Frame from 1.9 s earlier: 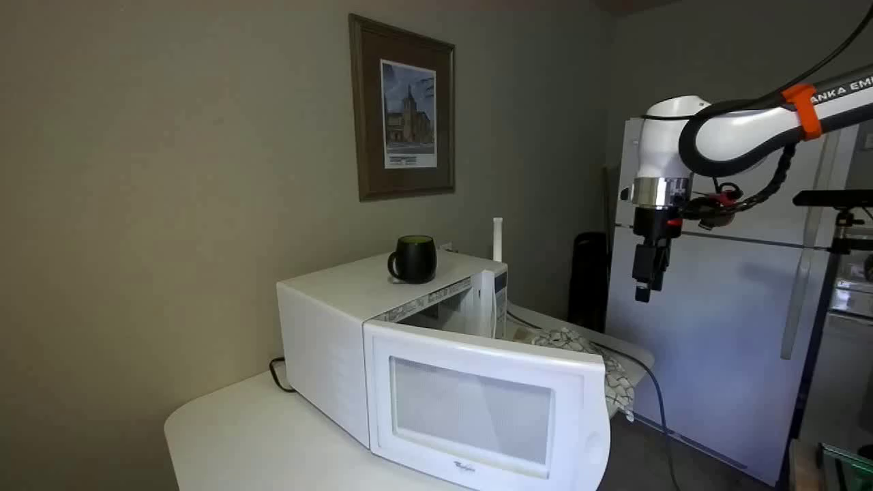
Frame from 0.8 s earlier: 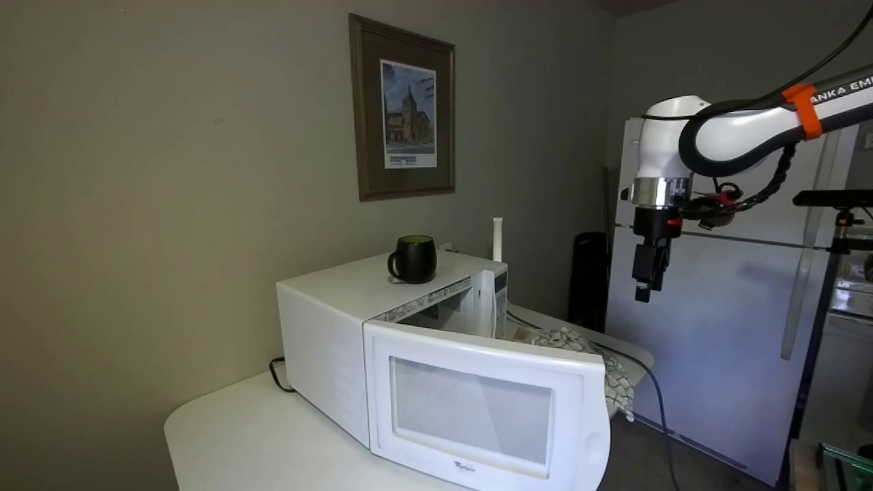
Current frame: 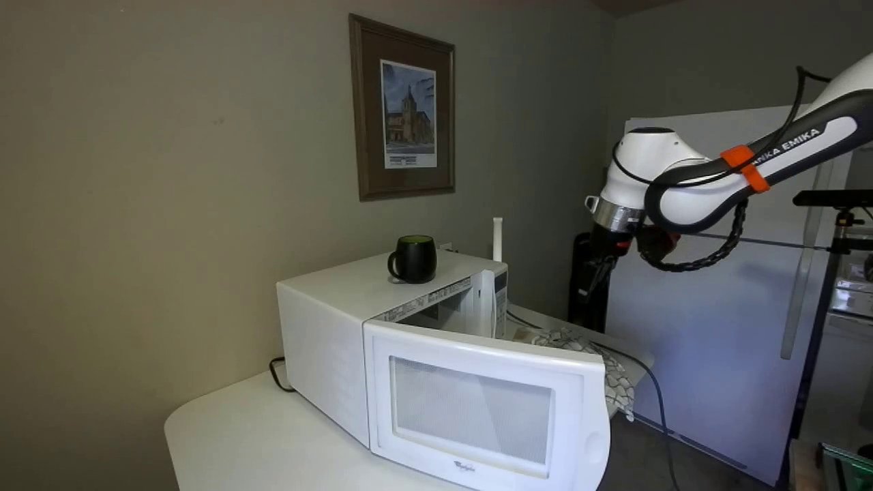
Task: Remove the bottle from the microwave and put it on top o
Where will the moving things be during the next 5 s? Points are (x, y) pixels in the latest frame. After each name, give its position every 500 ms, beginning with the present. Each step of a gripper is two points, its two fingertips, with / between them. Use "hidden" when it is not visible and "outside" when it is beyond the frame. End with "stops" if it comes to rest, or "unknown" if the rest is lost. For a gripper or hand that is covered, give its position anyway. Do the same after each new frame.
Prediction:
gripper: (597, 286)/(582, 302) (583, 295)/(566, 309) (544, 283)/(528, 297) (503, 326)/(491, 343) (524, 352)/(514, 366) (524, 346)/(519, 362) (525, 318)/(520, 331) (519, 315)/(513, 327) (491, 321)/(480, 330) (477, 328)/(466, 338) (477, 328)/(466, 337)

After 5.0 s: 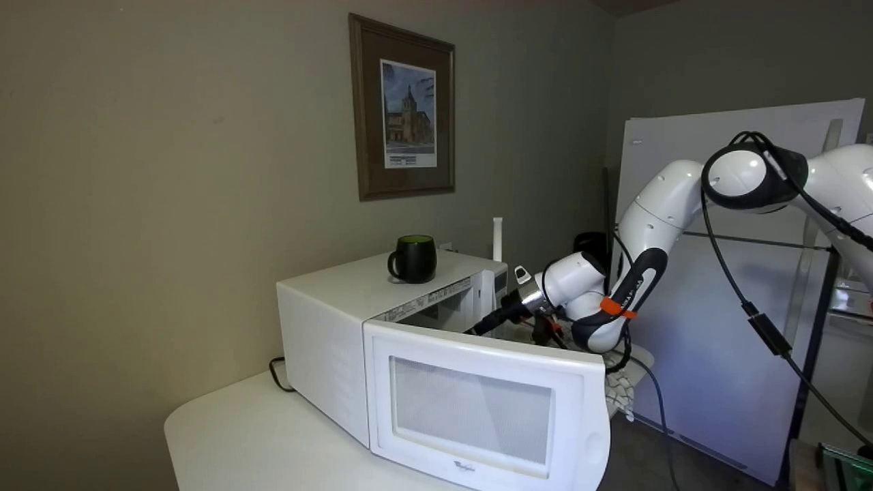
gripper: (477, 328)/(466, 337) (475, 327)/(465, 336) (462, 333)/(452, 344) (448, 335)/(437, 349) (440, 337)/(429, 353) (433, 339)/(423, 355) (423, 345)/(419, 352) (423, 350)/(423, 350) (428, 347)/(422, 357) (434, 341)/(424, 360) (430, 339)/(420, 359)

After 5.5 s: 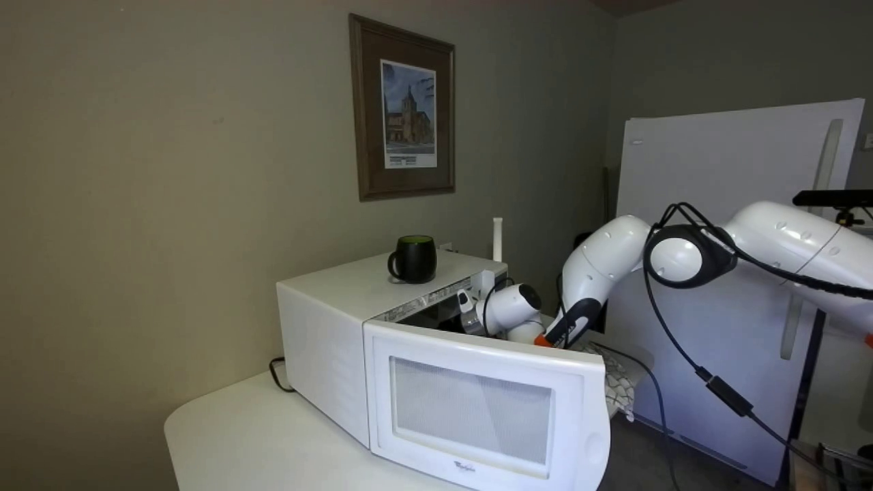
small bottle with black cap: hidden hidden hidden hidden hidden hidden (477, 348) (496, 331) (520, 292) (524, 229) (523, 227)
gripper: (426, 339)/(416, 359) (419, 339)/(410, 357) (413, 344)/(407, 355) (413, 344)/(408, 355) (420, 341)/(415, 351) (434, 342)/(429, 352) (464, 340)/(459, 350) (498, 335)/(493, 344) (526, 282)/(518, 288) (528, 220)/(519, 223) (525, 216)/(516, 217)

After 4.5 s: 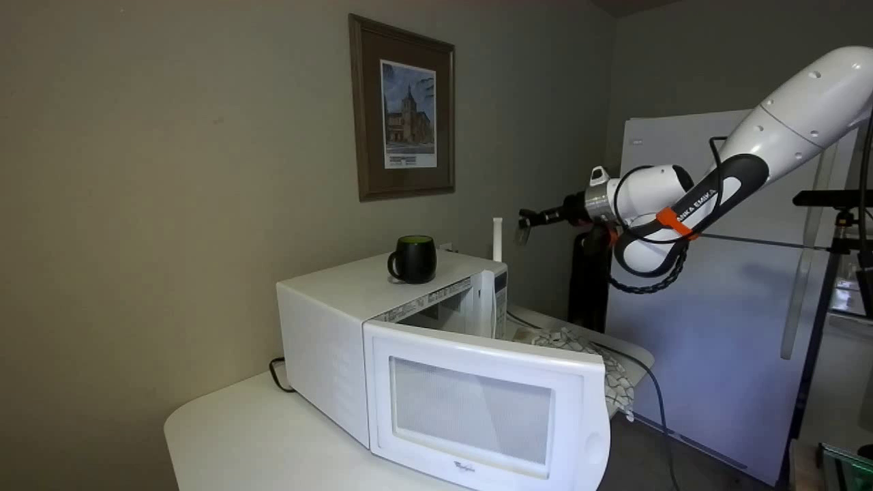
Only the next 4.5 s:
small bottle with black cap: (524, 229) (523, 227) (521, 224) (509, 230) (490, 229) (476, 234) (473, 243) stops
gripper: (529, 222)/(520, 225) (523, 216)/(515, 216) (526, 218)/(518, 218) (517, 228)/(508, 230) (496, 218)/(486, 220) (483, 228)/(473, 231) (479, 233)/(470, 236) (480, 240)/(471, 243) (486, 236)/(468, 241) (487, 200)/(468, 205)

